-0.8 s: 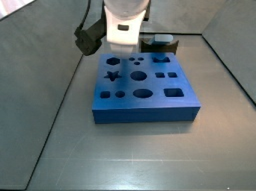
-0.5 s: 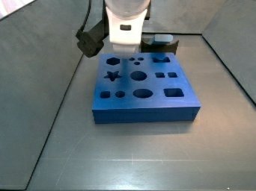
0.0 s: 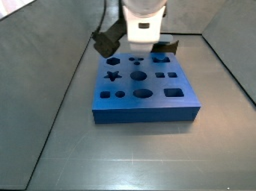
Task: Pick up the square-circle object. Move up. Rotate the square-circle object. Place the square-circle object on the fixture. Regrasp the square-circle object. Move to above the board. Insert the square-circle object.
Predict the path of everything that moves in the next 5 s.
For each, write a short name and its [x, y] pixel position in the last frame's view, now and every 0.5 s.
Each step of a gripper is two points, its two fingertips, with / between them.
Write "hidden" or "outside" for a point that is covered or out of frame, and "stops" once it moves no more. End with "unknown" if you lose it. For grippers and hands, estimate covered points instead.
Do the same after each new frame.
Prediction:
light blue square-circle peg: [160, 41] hidden hidden [160, 41] [164, 30] [164, 11] hidden hidden hidden hidden [108, 0]
gripper: [137, 46]/[137, 19] [148, 46]/[148, 20] [156, 46]/[157, 20] [163, 46]/[164, 20] [166, 32]/[167, 19] [171, 13]/outside outside outside outside outside outside

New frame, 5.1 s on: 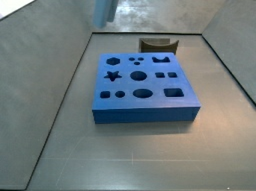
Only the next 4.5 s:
light blue square-circle peg: [108, 0] [119, 1] [120, 8] [118, 23] [120, 35] [118, 46] [111, 54] [106, 62] [111, 69] [114, 73]
gripper: outside outside outside outside [133, 23]/[121, 16] [132, 32]/[125, 25] [121, 43]/[121, 35] [110, 49]/[111, 41] [115, 51]/[115, 42] [119, 70]/[120, 60]

